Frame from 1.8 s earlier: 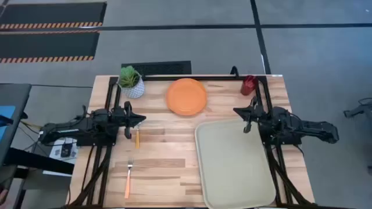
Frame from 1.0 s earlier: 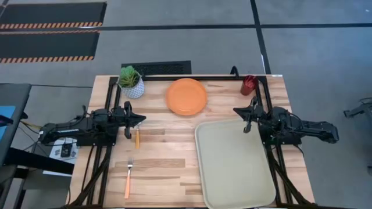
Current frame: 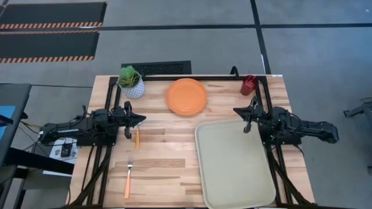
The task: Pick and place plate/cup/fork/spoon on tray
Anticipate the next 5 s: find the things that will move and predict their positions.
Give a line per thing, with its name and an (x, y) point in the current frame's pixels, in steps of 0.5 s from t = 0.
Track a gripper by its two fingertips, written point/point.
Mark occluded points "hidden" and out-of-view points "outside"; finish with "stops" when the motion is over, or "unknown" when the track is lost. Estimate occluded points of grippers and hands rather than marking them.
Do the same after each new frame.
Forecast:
beige tray: (234, 163) (234, 163) (234, 163) (234, 163) (234, 163) (234, 163) (234, 163) (229, 161) (224, 160) (217, 156) (207, 145)
robot's right gripper: (233, 110)/(234, 109) (233, 109)/(234, 108) (235, 106)/(235, 106) (226, 115)/(226, 115) (219, 123)/(219, 121) (217, 125)/(216, 118) (220, 125)/(219, 120) (220, 122)/(220, 121) (218, 119)/(218, 118) (217, 116)/(217, 115) (219, 104)/(220, 103)

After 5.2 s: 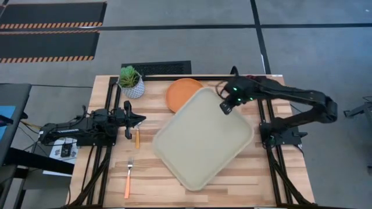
beige tray: (203, 139) (200, 142) (197, 146) (194, 150) (195, 149) (196, 149) (197, 148) (196, 148) (196, 147) (199, 146) (199, 146)
robot's left gripper: (146, 118)/(146, 118) (146, 118)/(146, 118) (146, 118)/(146, 118) (146, 118)/(146, 118) (146, 118)/(146, 118) (146, 118)/(146, 118) (146, 118)/(146, 118) (146, 118)/(146, 118) (146, 118)/(146, 118) (146, 121)/(146, 121) (149, 131)/(149, 131)
robot's right gripper: (223, 101)/(224, 101) (230, 117)/(231, 116) (233, 125)/(234, 125) (230, 133)/(231, 132) (229, 133)/(230, 133) (234, 133)/(241, 131) (210, 137)/(210, 136) (200, 140)/(200, 140) (201, 138)/(201, 138) (207, 134)/(208, 132) (245, 146)/(245, 146)

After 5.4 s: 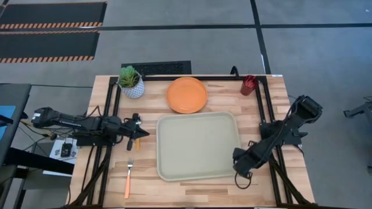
orange plate: (187, 95) (187, 95) (187, 95) (187, 95) (187, 95) (189, 93) (192, 90) (195, 86) (196, 102) (193, 127) (191, 136)
robot's left gripper: (149, 135)/(149, 135) (150, 132)/(150, 132) (152, 129)/(152, 129) (151, 124)/(151, 124) (152, 121)/(152, 121) stops
robot's right gripper: (248, 162)/(248, 162) (243, 167)/(243, 166) (242, 168)/(242, 167) (242, 164)/(242, 163) (212, 132)/(212, 131) (203, 110)/(204, 106) (202, 108)/(201, 103) (201, 104)/(201, 103) (205, 119)/(205, 118) (202, 153)/(202, 153) (201, 160)/(201, 160)

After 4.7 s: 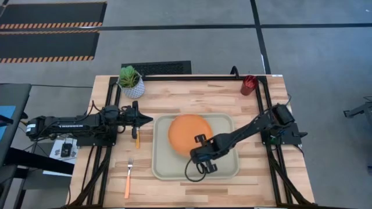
beige tray: (195, 146) (195, 146) (195, 146) (195, 146) (195, 146) (194, 145) (194, 144) (193, 142) (193, 139) stops
robot's left gripper: (153, 119)/(153, 119) (153, 119)/(153, 119) (153, 120)/(153, 120) (153, 120)/(153, 120) (153, 128)/(153, 128) (156, 130)/(156, 130) (157, 129)/(157, 129) (158, 145)/(158, 145) (162, 165)/(162, 165) (161, 159)/(161, 159) (159, 146)/(159, 146)
robot's right gripper: (199, 158)/(199, 157) (201, 160)/(201, 160) (200, 162)/(200, 160) (201, 161)/(200, 159) (210, 176)/(210, 176) (212, 187)/(212, 187) (204, 182)/(204, 181) (201, 175)/(201, 175) (202, 173)/(202, 173) (204, 172)/(204, 172) (206, 152)/(206, 152)

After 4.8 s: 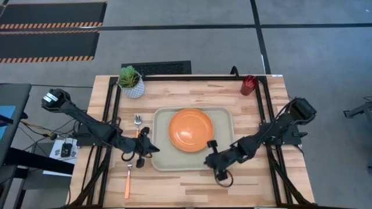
spoon with orange handle: (138, 131) (138, 131) (138, 131) (138, 131) (137, 131) (137, 131) (139, 129) (153, 128) (170, 123) (180, 120) (183, 119)
robot's left gripper: (160, 151)/(160, 151) (153, 138)/(153, 139) (137, 131)/(141, 133) (135, 129)/(139, 130) (136, 131)/(139, 133) (136, 132)/(138, 134) (139, 129)/(140, 130) (158, 129)/(159, 129) (167, 119)/(168, 120) (181, 117)/(181, 118) (182, 118)/(183, 119)
robot's right gripper: (204, 164)/(204, 164) (206, 133)/(206, 133) (204, 118)/(204, 118) (204, 118)/(204, 118) (204, 122)/(204, 122) (204, 123)/(204, 122) (204, 123)/(204, 123) (204, 122)/(204, 122) (197, 121)/(197, 119) (186, 116)/(189, 109) (179, 117)/(182, 112)

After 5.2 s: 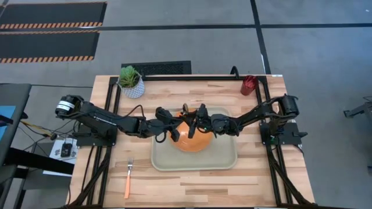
spoon with orange handle: (184, 120) (186, 115) (196, 116) (218, 126) (226, 129) (228, 129) (227, 130) (224, 128) (224, 127) stops
robot's left gripper: (182, 118)/(183, 119) (182, 120)/(183, 122) (175, 125)/(176, 128) (170, 129)/(170, 129) stops
robot's right gripper: (179, 116)/(181, 113) (180, 115)/(180, 114) (193, 105)/(193, 105) (218, 122)/(218, 122) (223, 124)/(223, 124) (226, 125)/(227, 125) (223, 125)/(224, 125) (221, 124)/(222, 123) (220, 123)/(221, 123) (222, 121)/(226, 119) (224, 123)/(228, 121)

